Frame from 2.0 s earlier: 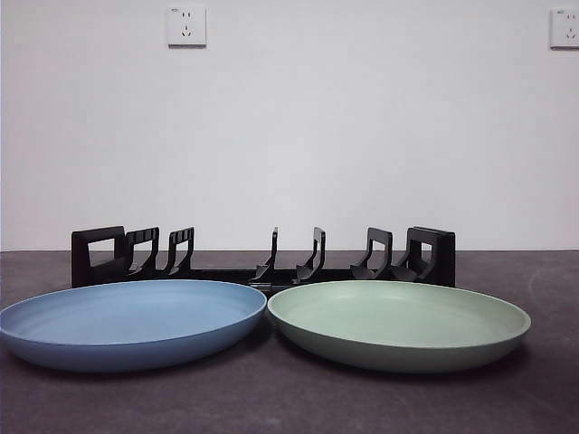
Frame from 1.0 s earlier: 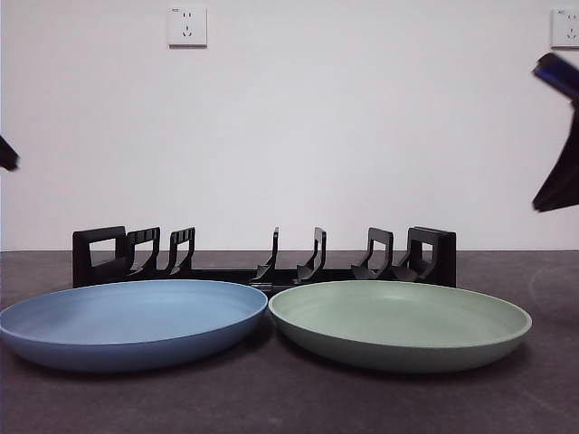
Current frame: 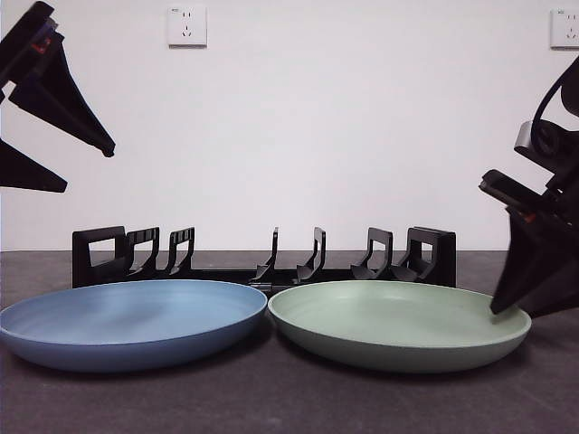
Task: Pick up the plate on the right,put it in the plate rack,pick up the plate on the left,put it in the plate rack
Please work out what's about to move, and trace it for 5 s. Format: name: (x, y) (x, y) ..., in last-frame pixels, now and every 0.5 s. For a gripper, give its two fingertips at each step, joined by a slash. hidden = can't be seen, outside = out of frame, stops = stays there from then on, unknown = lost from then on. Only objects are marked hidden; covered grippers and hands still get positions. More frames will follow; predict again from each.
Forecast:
green plate: (399, 325) (400, 288) (389, 208) (385, 195) (375, 190) (362, 176) (217, 83) (172, 130) (164, 192) (165, 201) (166, 204)
left gripper: (110, 151)/(64, 187) (135, 129)/(95, 163) (203, 109)/(180, 145) (278, 158)/(271, 214) (328, 187)/(327, 218) (370, 164)/(371, 182) (234, 21)/(236, 32) (179, 66)/(182, 74) (178, 130)/(180, 137) (183, 144)/(183, 151) (191, 76)/(162, 109)
right gripper: (494, 310)/(526, 317) (496, 277)/(509, 282) (482, 200)/(494, 203) (475, 182)/(487, 186) (472, 167)/(486, 173) (447, 104)/(483, 120) (474, 40)/(510, 56) (478, 42)/(514, 58) (479, 42)/(515, 59) (477, 49)/(512, 66) (395, 52)/(425, 85)

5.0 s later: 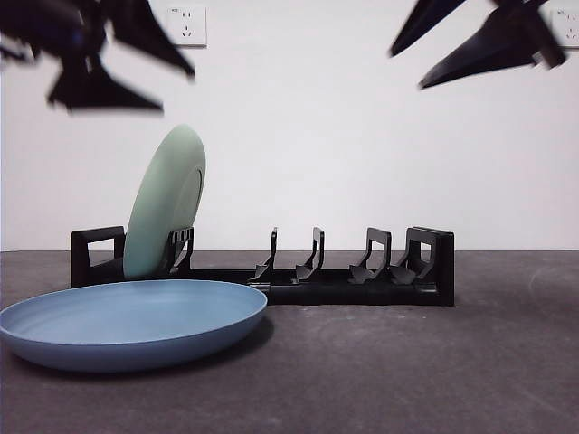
blue plate: (133, 325) (133, 325) (133, 325) (151, 312) (255, 169) (290, 172) (320, 168) (374, 116) (319, 88) (306, 142) (302, 173)
left gripper: (192, 73)/(161, 108) outside outside outside (222, 16)/(208, 31) (290, 165)/(292, 214) (341, 155)/(341, 178) (421, 64)/(423, 77) (334, 14)/(338, 15) (316, 64)/(321, 70) (316, 100)/(320, 105)
right gripper: (392, 52)/(422, 86) (264, 240)/(296, 268) (251, 302)/(272, 315) (280, 323)/(291, 325) (366, 177)/(377, 181) (398, 168)/(409, 172) (424, 127)/(440, 135) (487, 13)/(519, 26) outside outside (508, 5)/(543, 15)

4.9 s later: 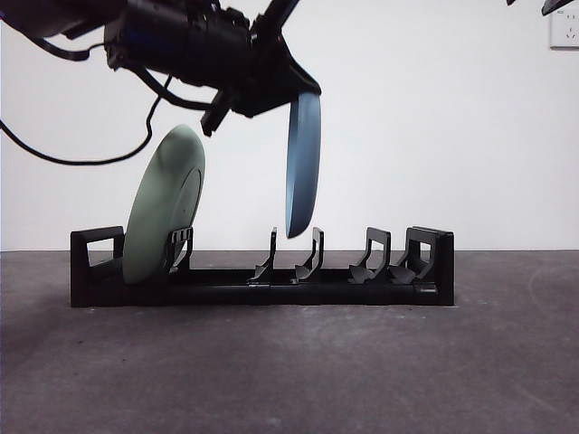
blue plate: (304, 161) (298, 204) (299, 205) (309, 209) (314, 211) stops
left gripper: (316, 87)/(319, 92) (317, 132)/(320, 138) (324, 149)/(305, 157) (312, 55)/(281, 72) outside outside outside outside outside outside outside
right gripper: (508, 3)/(544, 13) (506, 10)/(541, 20) (506, 11)/(541, 21) (508, 28)/(538, 40) (517, 15)/(546, 26) outside outside outside outside outside outside

